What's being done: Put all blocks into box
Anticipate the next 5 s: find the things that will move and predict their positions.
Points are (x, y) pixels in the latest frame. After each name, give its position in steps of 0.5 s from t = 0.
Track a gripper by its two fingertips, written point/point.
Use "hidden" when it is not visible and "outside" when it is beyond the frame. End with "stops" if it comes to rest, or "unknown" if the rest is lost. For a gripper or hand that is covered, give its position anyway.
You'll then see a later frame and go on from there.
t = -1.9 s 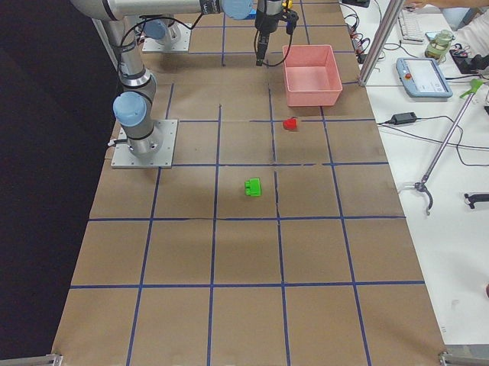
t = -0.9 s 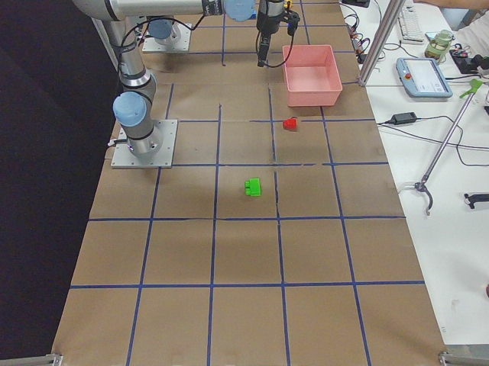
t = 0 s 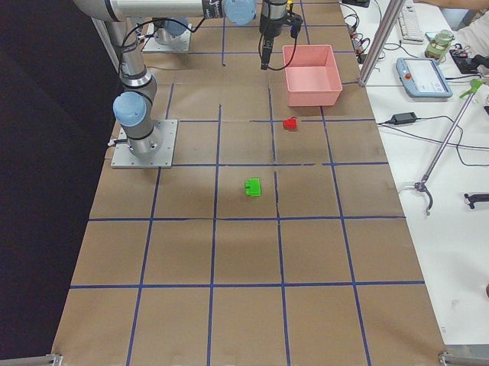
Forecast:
green block: (253, 187) (253, 187) (253, 187) (253, 187) (253, 187) (253, 187) (253, 187) (253, 187) (255, 186) (261, 182) (266, 174)
blue block: hidden hidden hidden (248, 12) (264, 24) (282, 39) (300, 53) (300, 65) (300, 73) stops
left gripper: (264, 69)/(265, 65) (262, 104)/(262, 99) (260, 139)/(259, 134) (259, 174)/(256, 168) (259, 185)/(256, 178) (261, 191)/(257, 182) (262, 197)/(258, 187) (261, 197)/(258, 187) (262, 195)/(259, 186) (270, 190)/(266, 182) (275, 182)/(272, 175)
right gripper: outside outside outside (251, 14)/(251, 10) (265, 27)/(265, 22) (282, 42)/(283, 37) (298, 56)/(300, 51) (301, 53)/(306, 46) (303, 51)/(310, 42) outside outside

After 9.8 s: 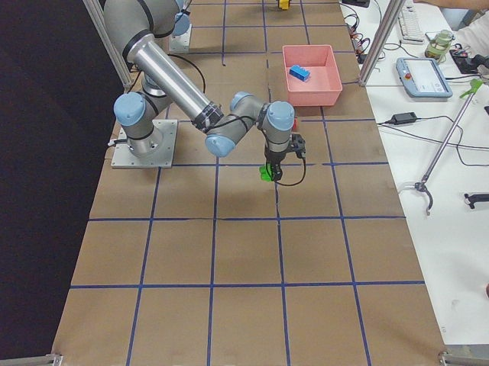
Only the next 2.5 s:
yellow block: (283, 4) (287, 7) (290, 11) (291, 14) (291, 16) (291, 18)

